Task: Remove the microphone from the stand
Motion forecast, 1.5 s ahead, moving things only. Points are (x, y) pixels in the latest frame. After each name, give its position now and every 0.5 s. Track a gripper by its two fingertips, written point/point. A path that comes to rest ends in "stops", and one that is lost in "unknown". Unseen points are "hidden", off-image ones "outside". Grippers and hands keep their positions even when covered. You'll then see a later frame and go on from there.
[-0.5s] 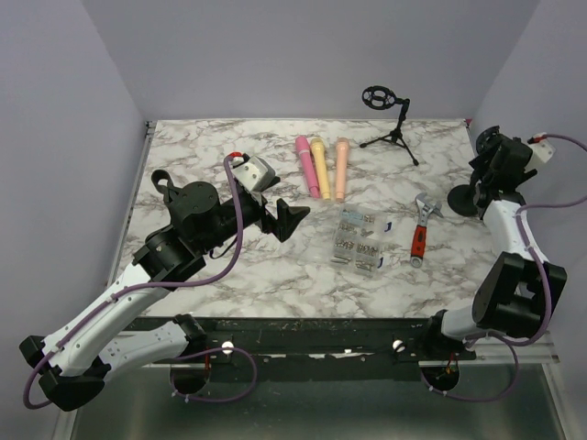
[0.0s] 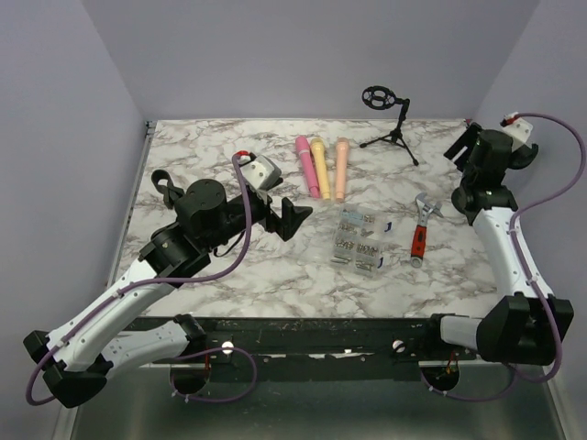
robot's left gripper: (283, 180)/(312, 208) (277, 184)/(307, 208) (220, 198)/(254, 219) unknown
robot's right gripper: (458, 144)/(483, 160) (343, 183)/(373, 184) (361, 214)/(387, 212) unknown

